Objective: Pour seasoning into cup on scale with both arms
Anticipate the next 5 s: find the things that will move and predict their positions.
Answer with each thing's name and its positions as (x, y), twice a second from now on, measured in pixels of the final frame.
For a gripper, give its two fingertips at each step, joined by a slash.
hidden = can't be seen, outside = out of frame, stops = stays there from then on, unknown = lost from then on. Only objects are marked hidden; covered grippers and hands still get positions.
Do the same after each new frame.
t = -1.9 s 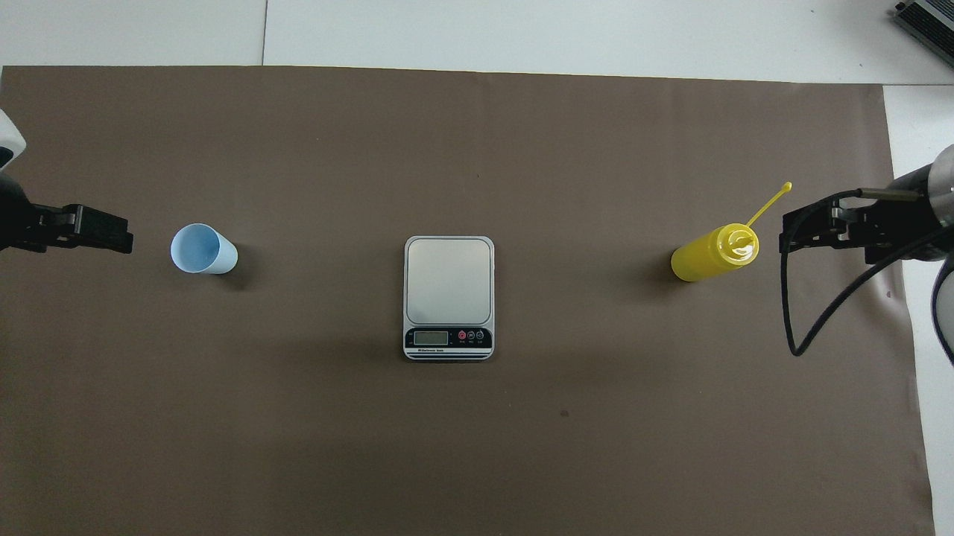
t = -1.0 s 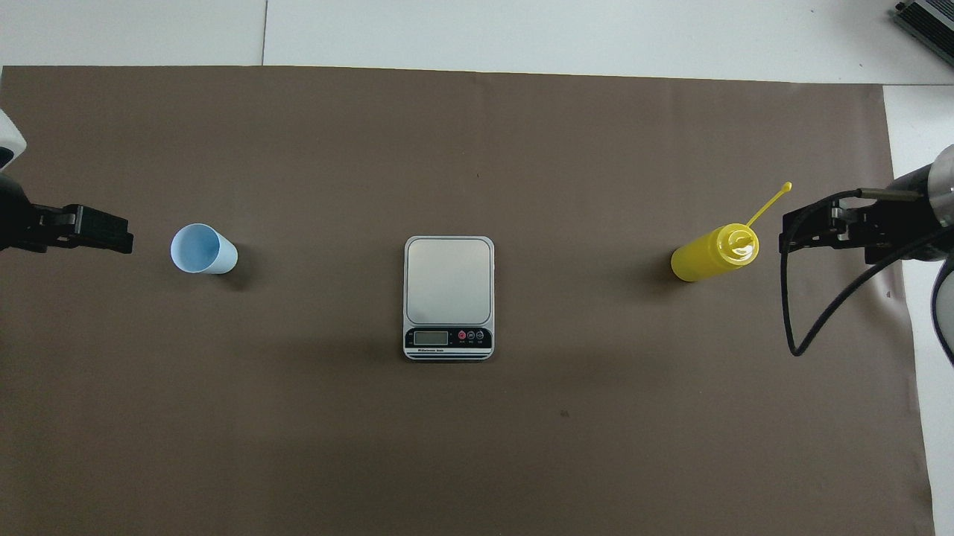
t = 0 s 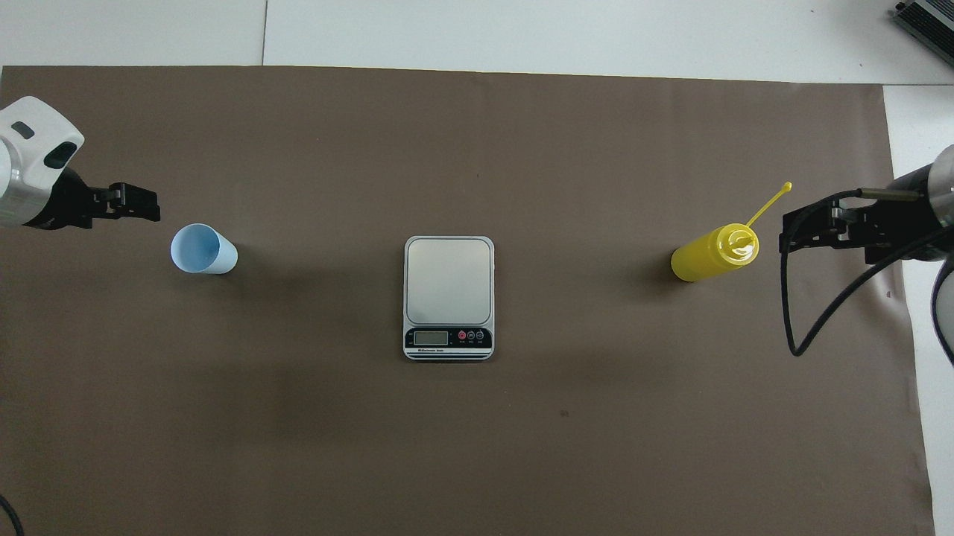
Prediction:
light blue cup: (204, 250) (204, 250) (204, 250) (204, 249) (203, 245) (195, 203) (293, 202) (341, 214) (437, 249) (441, 256) (443, 260)
robot's left gripper: (148, 212)/(83, 219) (174, 223)/(117, 237) (191, 242)/(138, 258) (192, 245)/(156, 257) (180, 247)/(178, 248) (166, 204)/(164, 204) (271, 203)/(269, 204) (375, 235)/(372, 235) (416, 248)/(413, 248) (420, 255)/(418, 255) (423, 259)/(419, 259)

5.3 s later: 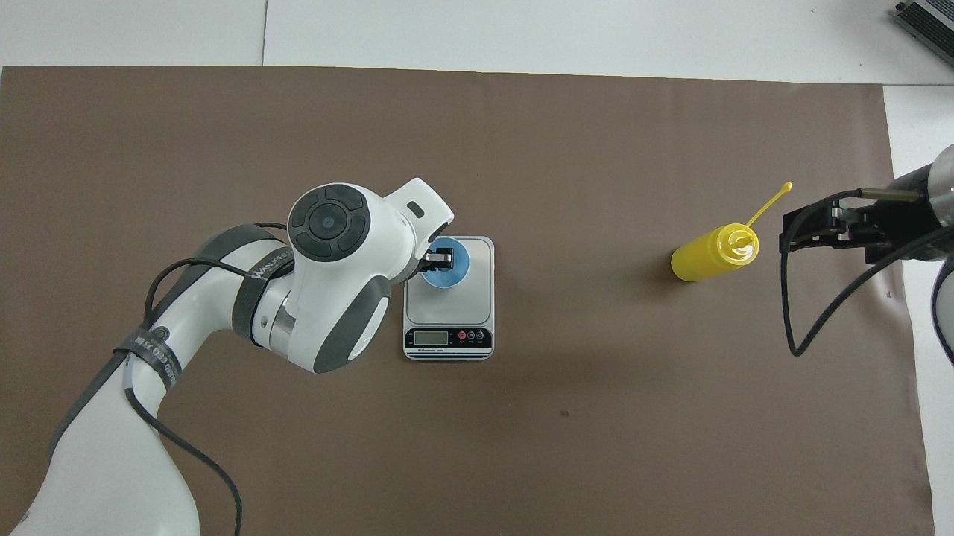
robot's left gripper: (429, 261)/(402, 260) (365, 229)/(304, 237) (251, 243)/(182, 244) (169, 271)/(91, 268) (147, 273)/(66, 269) (136, 272)/(55, 269) (115, 270)/(32, 269) (116, 270)/(33, 270) (116, 270)/(33, 270) (123, 270)/(40, 269) (122, 260)/(39, 259)
robot's right gripper: (856, 252)/(776, 243) (856, 252)/(776, 243) (856, 252)/(776, 243) (856, 252)/(776, 243) (891, 253)/(812, 237) (884, 267)/(836, 208) (856, 276)/(830, 215) (808, 291)/(790, 233) (766, 296)/(754, 242) (743, 289)/(732, 235) (734, 278)/(726, 225)

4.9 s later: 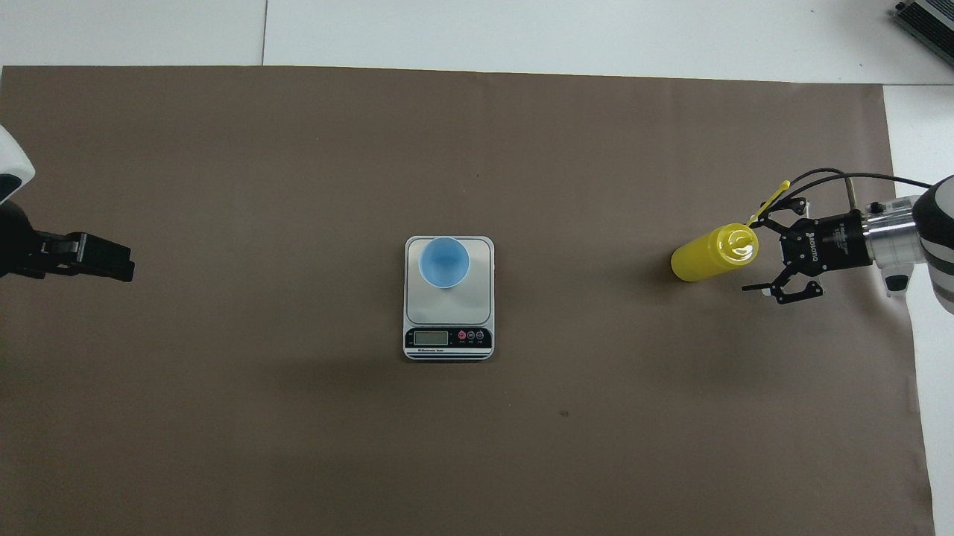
yellow squeeze bottle: (714, 253) (715, 252) (715, 250) (714, 250) (709, 248) (669, 234) (633, 220) (569, 216) (527, 204) (514, 185) (520, 176)
robot's right gripper: (737, 282)/(728, 228) (730, 275)/(724, 221) (711, 275)/(705, 222) (701, 270)/(696, 233) (695, 263)/(691, 234) (653, 256)/(649, 224) (622, 242)/(622, 210) (571, 239)/(573, 207) (526, 227)/(528, 194) (507, 202)/(505, 169) (519, 193)/(508, 165)

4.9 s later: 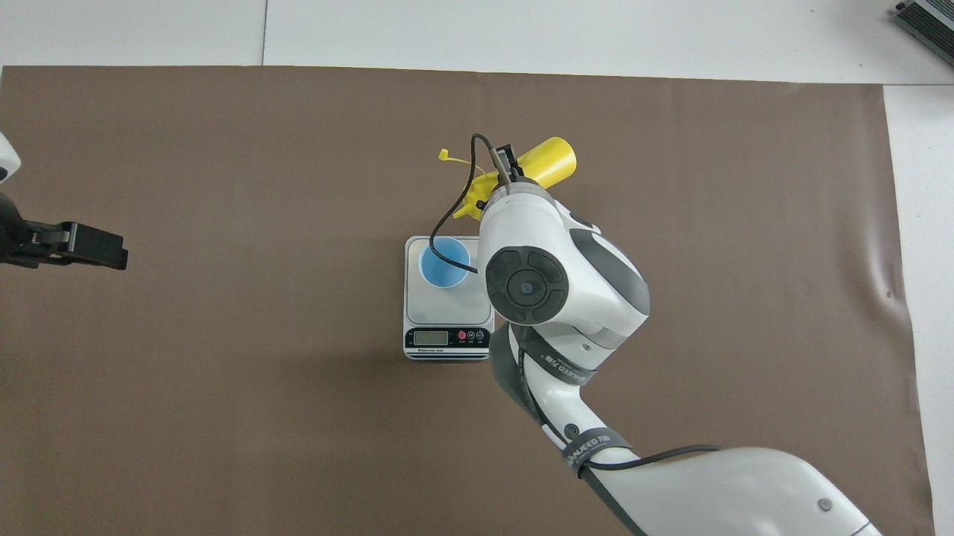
yellow squeeze bottle: (520, 176) (519, 180) (519, 183) (504, 188) (500, 188) (503, 184) (505, 189) (519, 192) (563, 186) (663, 182) (699, 209)
robot's right gripper: (517, 194)/(506, 165) (516, 196)/(500, 170) (519, 191)/(498, 169) (507, 197)/(483, 179) (504, 199)/(478, 182) (504, 192)/(479, 174) (501, 202)/(486, 175) (507, 211)/(505, 177) (560, 206)/(564, 172) (642, 203)/(646, 169) (676, 225)/(682, 193)

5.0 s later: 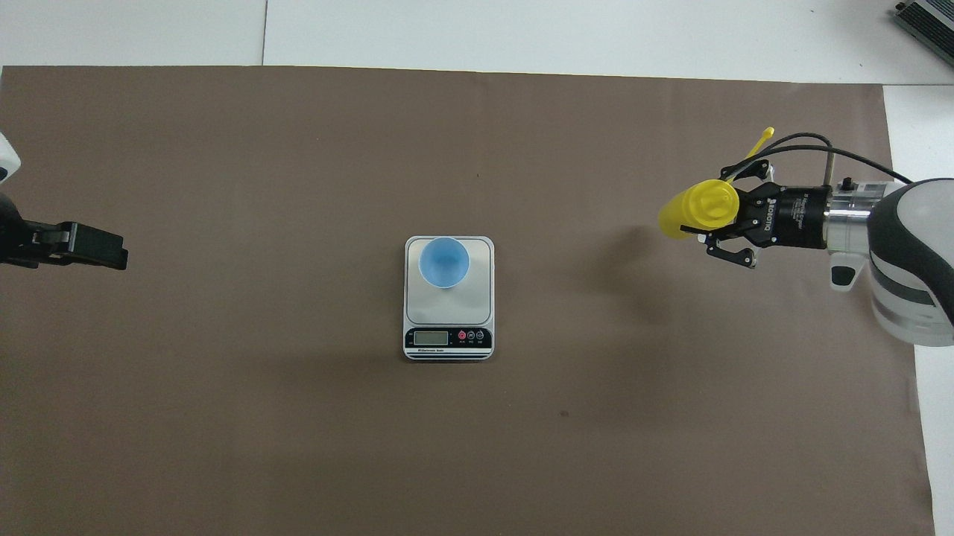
yellow squeeze bottle: (699, 210) (702, 231) (702, 244) stops
robot's right gripper: (676, 226)/(682, 194) (682, 250)/(688, 221) (680, 259)/(687, 230) (687, 269)/(700, 217) (702, 281)/(709, 227) (745, 268)/(752, 212) (789, 280)/(790, 220) (776, 305)/(765, 242) (761, 312)/(723, 262) (796, 266)/(729, 238) (851, 234)/(774, 230)

